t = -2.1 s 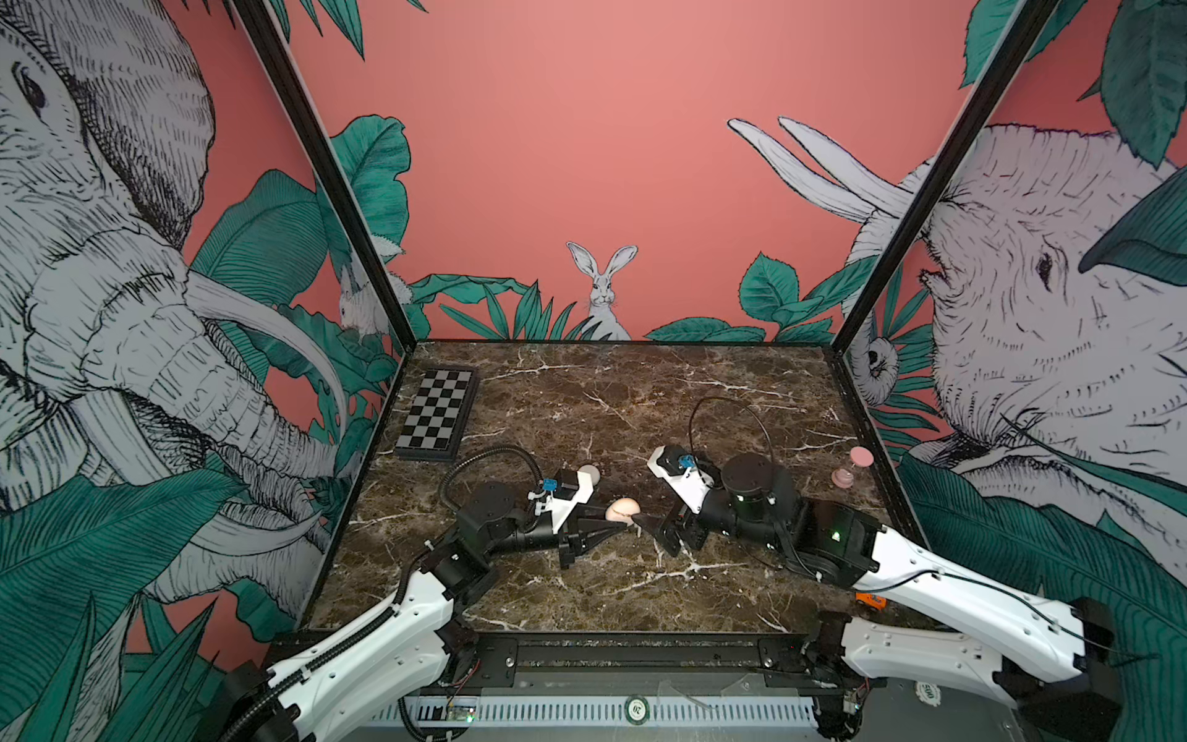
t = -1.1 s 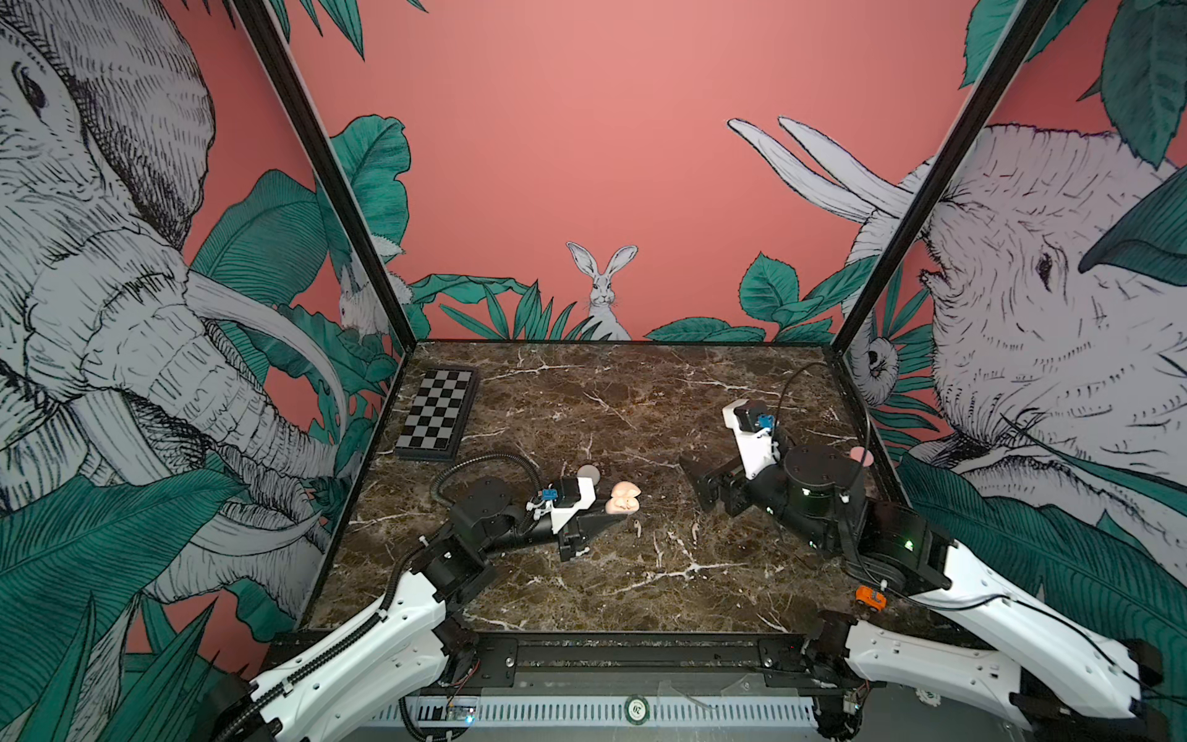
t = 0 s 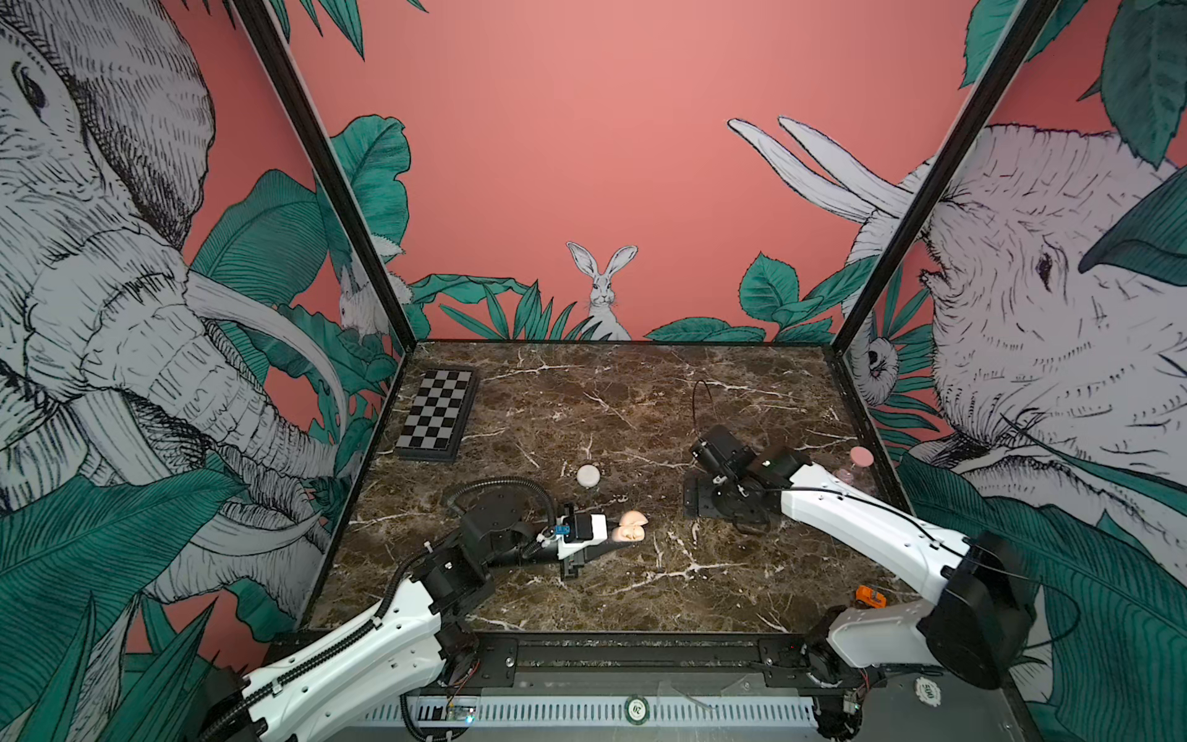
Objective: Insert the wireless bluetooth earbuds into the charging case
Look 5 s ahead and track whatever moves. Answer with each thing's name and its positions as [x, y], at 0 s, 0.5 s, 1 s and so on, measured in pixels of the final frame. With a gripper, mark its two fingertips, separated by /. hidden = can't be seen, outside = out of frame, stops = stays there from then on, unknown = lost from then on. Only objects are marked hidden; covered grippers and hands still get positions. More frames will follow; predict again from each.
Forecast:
robot's right gripper: [688, 505]/[735, 511] [686, 520]/[724, 525] [690, 525]/[715, 528] [689, 524]/[706, 526] stops

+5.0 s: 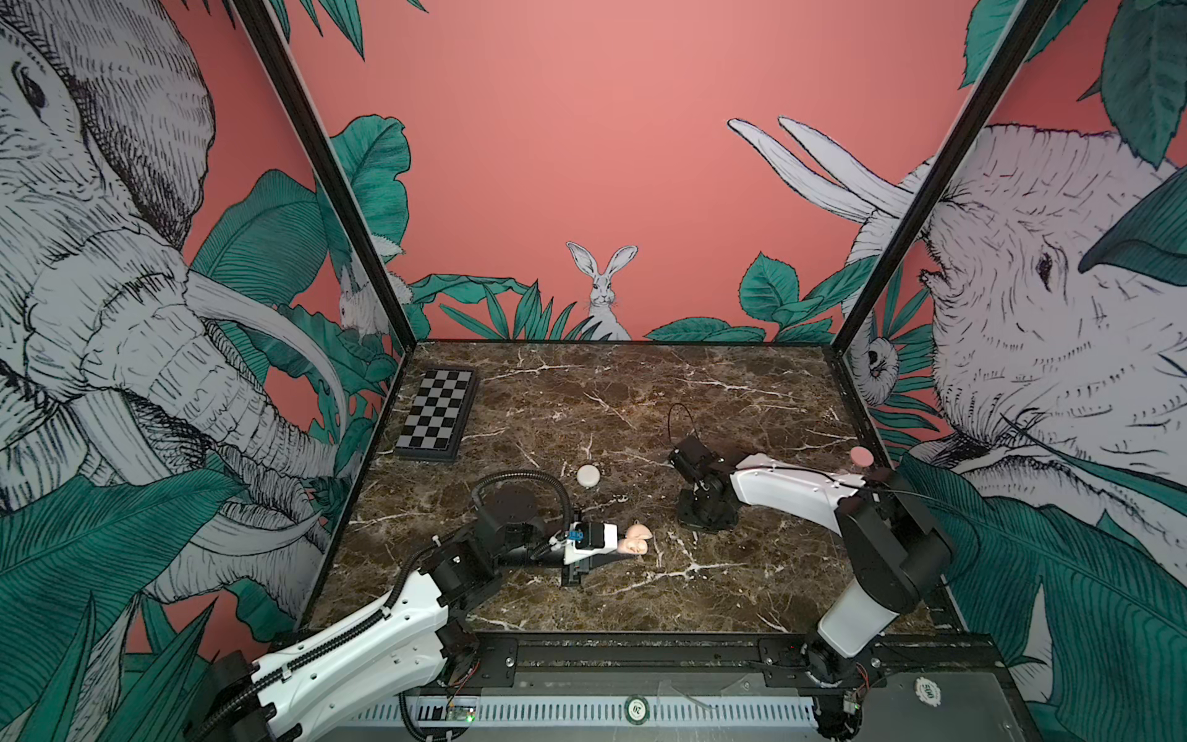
pink earbud charging case: [634, 540] [635, 539] [638, 526] [648, 501] [651, 492] [650, 483] [651, 480] [648, 477] [632, 471] [617, 465] [614, 464]
robot's left gripper: [632, 543]/[632, 555] [632, 543]/[632, 555] [634, 534]/[636, 546] [647, 505]/[650, 516] [650, 497]/[654, 506] [649, 488]/[654, 497] [651, 485]/[656, 494] [652, 484]/[656, 492] [631, 471]/[637, 479] [615, 468]/[622, 476] [614, 468]/[621, 476]
robot's right gripper: [694, 526]/[698, 527] [695, 526]/[700, 527] [691, 511]/[695, 512] [695, 502]/[699, 504] [691, 491]/[696, 492] [691, 483]/[696, 484] [694, 466]/[698, 467] [692, 453]/[697, 454] [673, 492]/[686, 495] [645, 502]/[662, 497] [640, 509]/[654, 501]

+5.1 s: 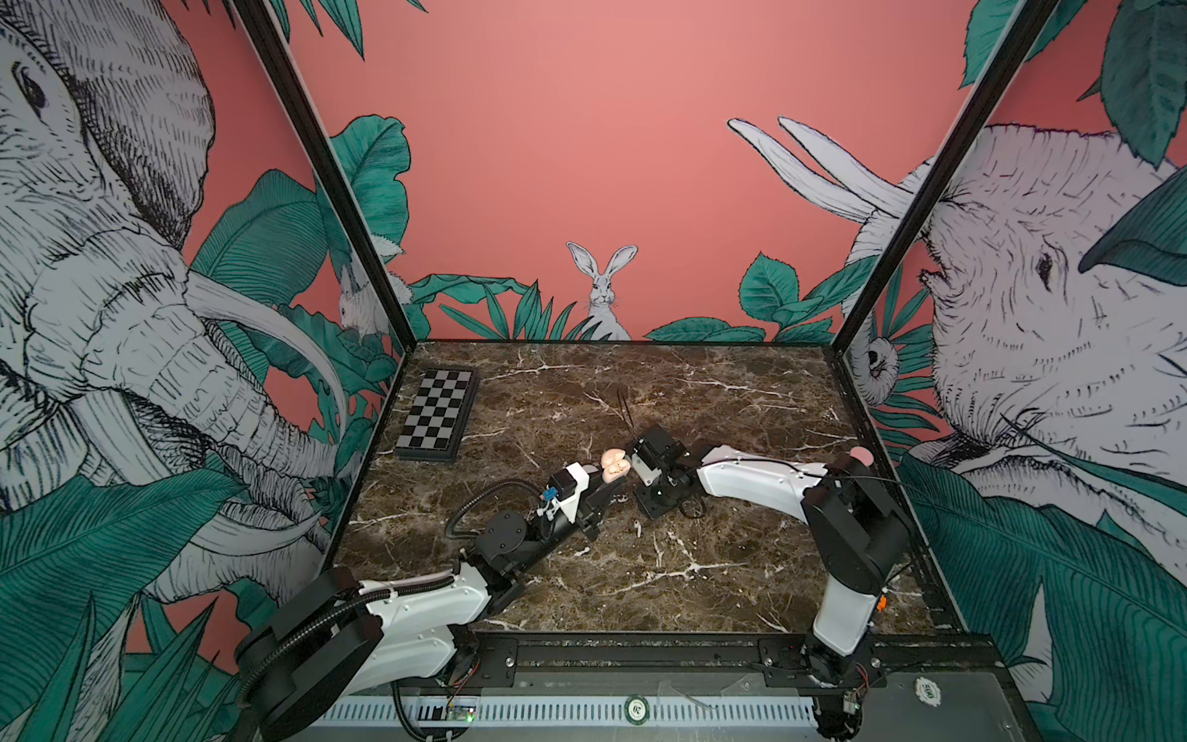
robot's right gripper: [641, 509]/[655, 501] [642, 507]/[651, 501] [642, 506]/[650, 501] [642, 507]/[652, 502] [645, 507]/[651, 504] [653, 509]/[660, 507] [658, 513]/[667, 512] [659, 514]/[666, 513] [663, 511]/[667, 511] [666, 503]/[669, 504] [664, 495]/[667, 496]

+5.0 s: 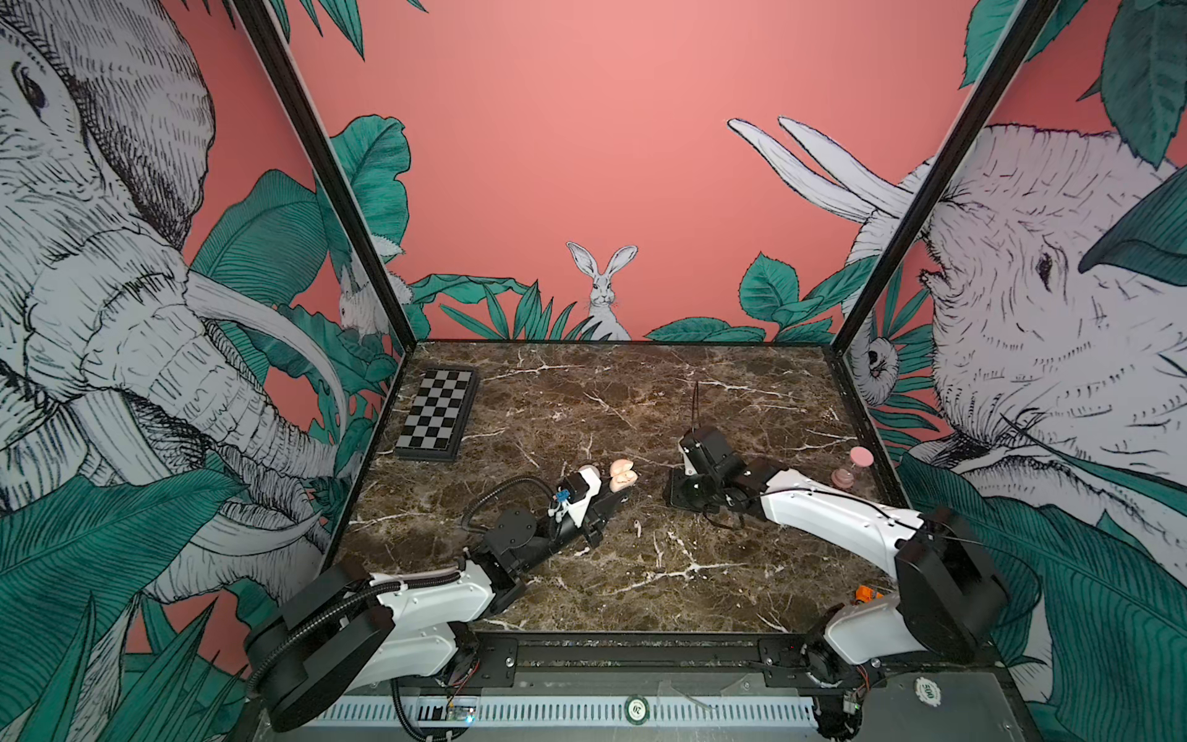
small wireless earbud: hidden hidden [670, 473] [662, 466] [647, 467] [639, 467] [636, 467] stops
robot's right gripper: [664, 495]/[667, 496] [667, 485]/[669, 486] [668, 472]/[670, 473] [661, 465]/[663, 466] [644, 468]/[646, 469] [636, 468]/[637, 468] stops

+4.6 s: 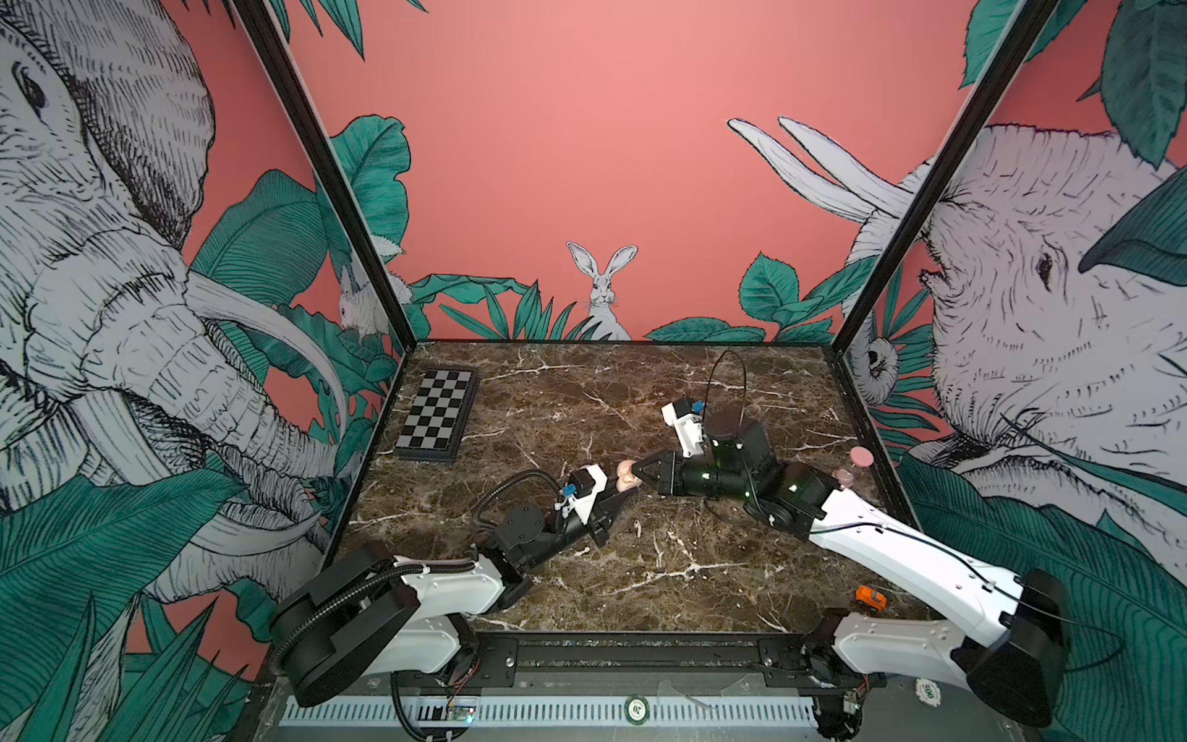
robot's right gripper: [632, 472]/[634, 472] [631, 472]/[633, 472] [630, 472]/[634, 472] [629, 472]/[635, 473] [632, 471]/[638, 471] [636, 472]/[643, 473] [635, 473]/[644, 473] [629, 471]/[637, 471] [628, 471]/[637, 471] [642, 466]/[665, 463] [686, 448]/[723, 445]

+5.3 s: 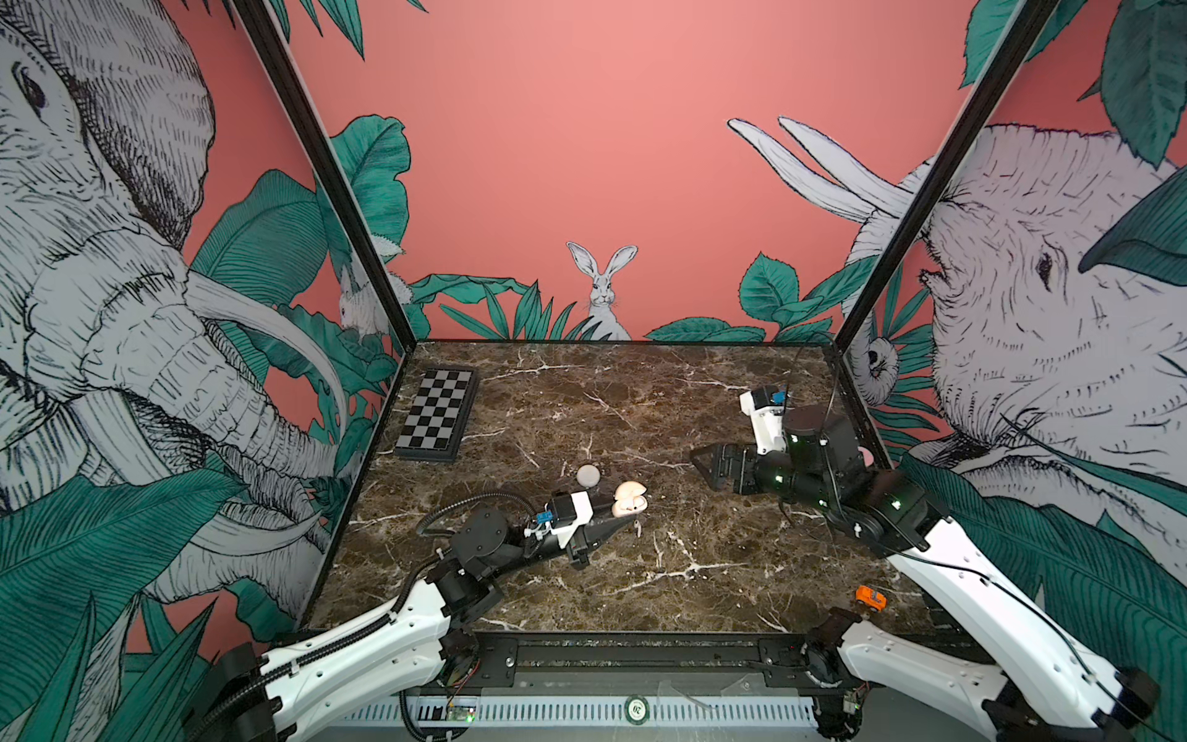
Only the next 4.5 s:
pink earbud charging case: [629, 499] [623, 527] [619, 532] [612, 548] [614, 557] stops
robot's left gripper: [629, 502]/[633, 513] [622, 525]/[624, 538] [618, 531]/[620, 545] [612, 545]/[614, 559] [615, 557]/[616, 571] stops
robot's right gripper: [691, 455]/[730, 455] [676, 479]/[716, 479] [656, 501]/[694, 502] [641, 517]/[675, 516] [635, 523]/[661, 522] [635, 526]/[654, 524] [635, 526]/[649, 524] stops

